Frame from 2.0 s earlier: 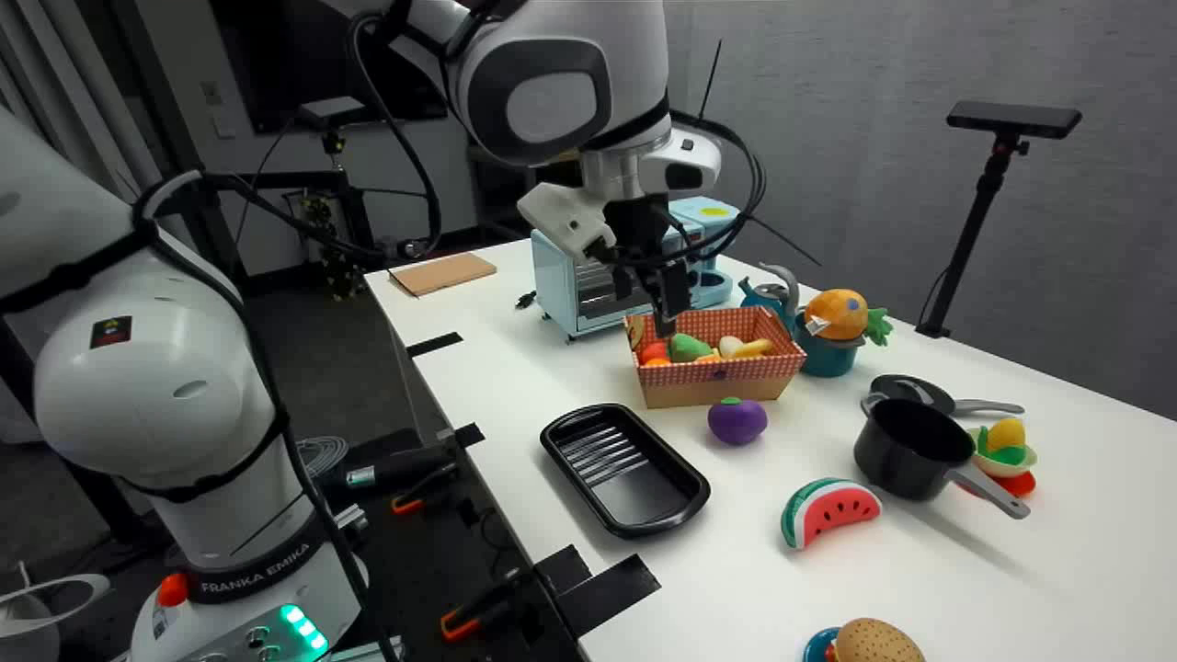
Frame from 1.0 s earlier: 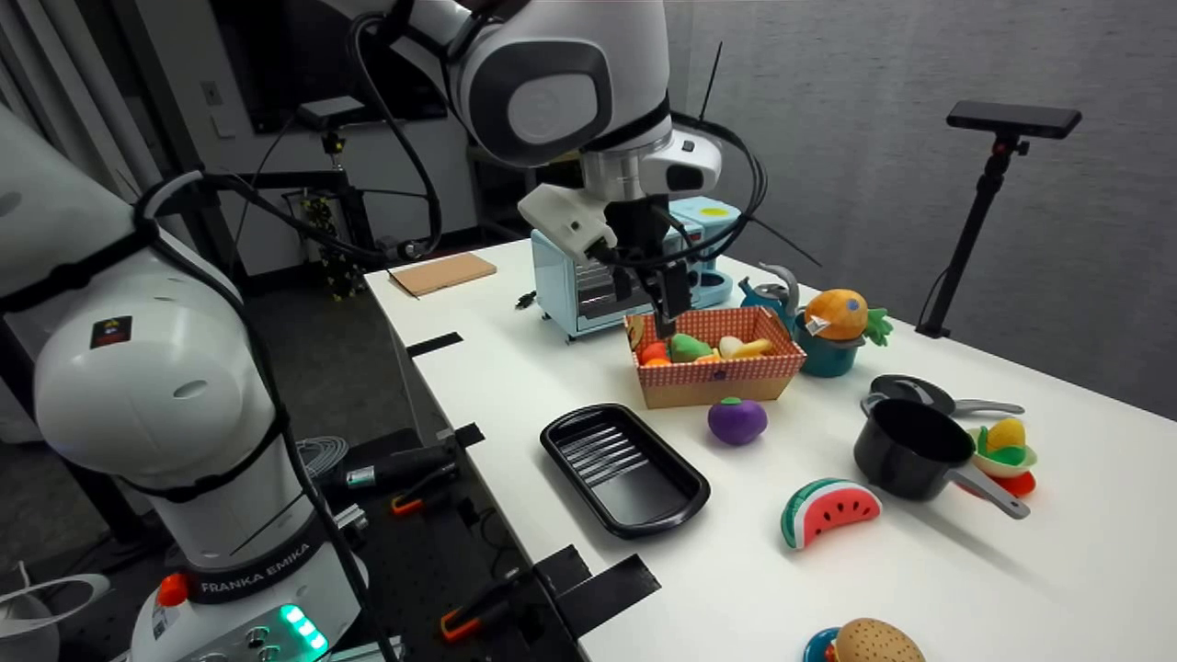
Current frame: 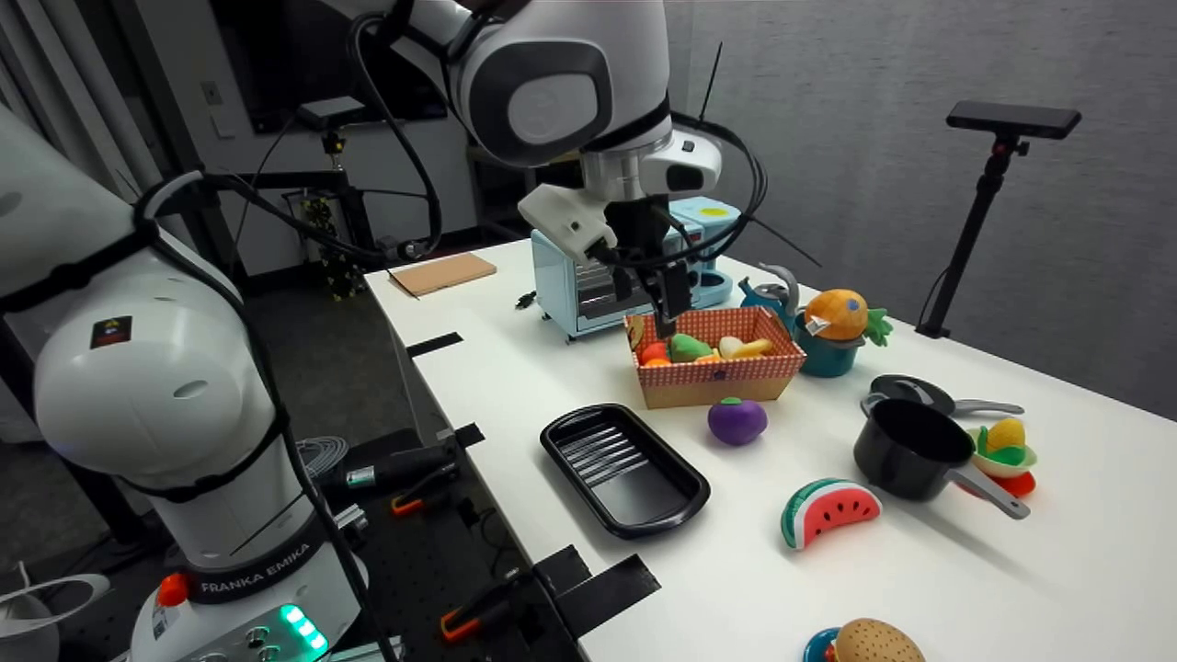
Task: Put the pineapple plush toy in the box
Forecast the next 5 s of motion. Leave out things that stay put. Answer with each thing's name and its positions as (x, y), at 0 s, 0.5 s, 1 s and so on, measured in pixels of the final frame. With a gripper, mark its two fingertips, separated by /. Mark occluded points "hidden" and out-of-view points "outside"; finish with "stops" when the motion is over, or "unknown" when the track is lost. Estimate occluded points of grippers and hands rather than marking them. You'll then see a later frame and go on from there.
gripper: (667, 332)/(627, 300) (667, 332)/(627, 300) (667, 332)/(627, 300) (666, 333)/(626, 300) (687, 314)/(646, 282) (739, 296)/(699, 261) (788, 291)/(754, 255) (819, 293)/(792, 256) (854, 271)/(824, 237) (868, 256)/(833, 228) (865, 266)/(831, 240)

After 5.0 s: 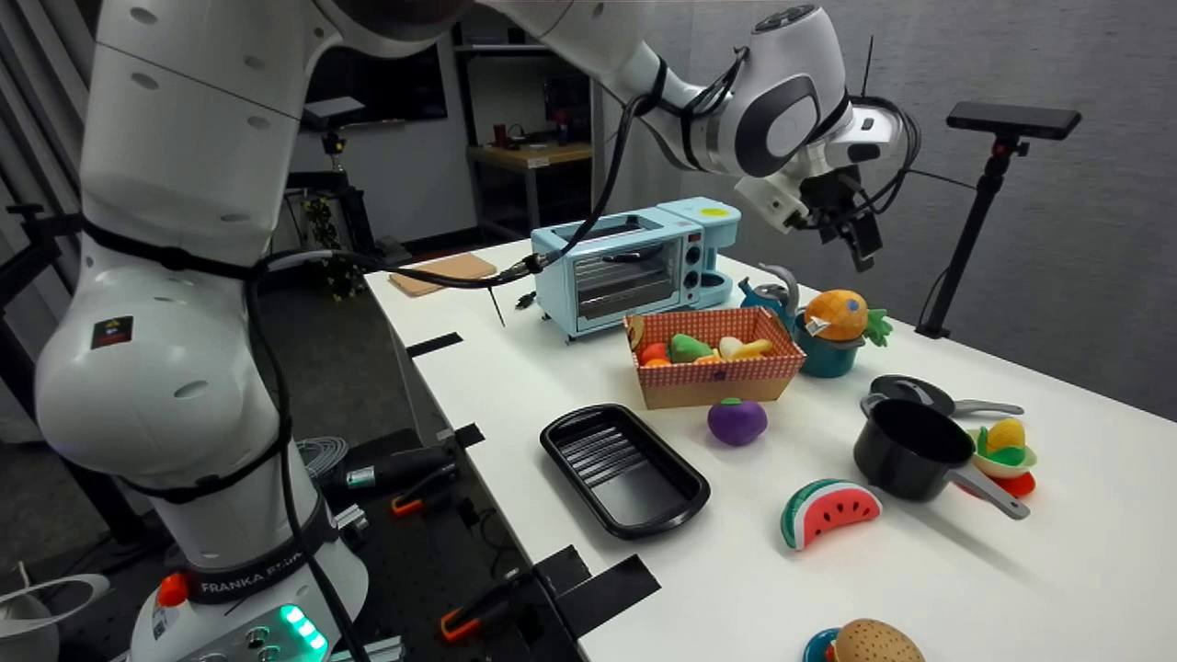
pineapple plush toy: (844, 316) (844, 316) (844, 316) (849, 319) (856, 322) (860, 324) (858, 324) (856, 324) (843, 332) (820, 346) (809, 337)
red checkered cardboard box: (713, 359) (713, 359) (713, 359) (713, 359) (713, 359) (713, 359) (713, 359) (713, 359) (707, 360) (695, 362) (688, 363)
gripper: (865, 266)/(831, 240) (868, 281)/(834, 256) (874, 300)/(839, 276) (879, 320)/(843, 299) (882, 317)/(858, 304) (885, 305)/(882, 303) (886, 299)/(885, 298) (872, 302)/(870, 302) (843, 302)/(841, 302) (822, 320)/(820, 319) (810, 323)/(809, 323)

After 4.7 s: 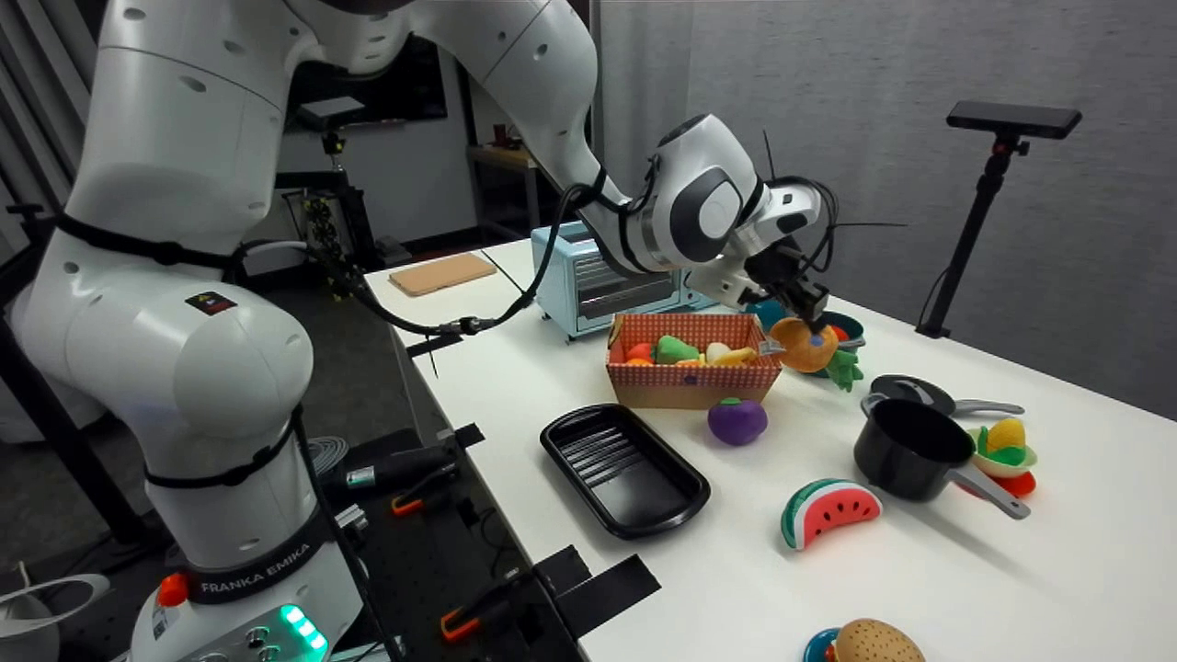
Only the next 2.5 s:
pineapple plush toy: (813, 351) (807, 330) (799, 312) (757, 332) (729, 343) (722, 347)
gripper: (817, 326)/(816, 325) (812, 308)/(810, 307) (805, 281)/(804, 281) (763, 301)/(762, 301) (710, 318)/(700, 316) (719, 322)/(690, 316)

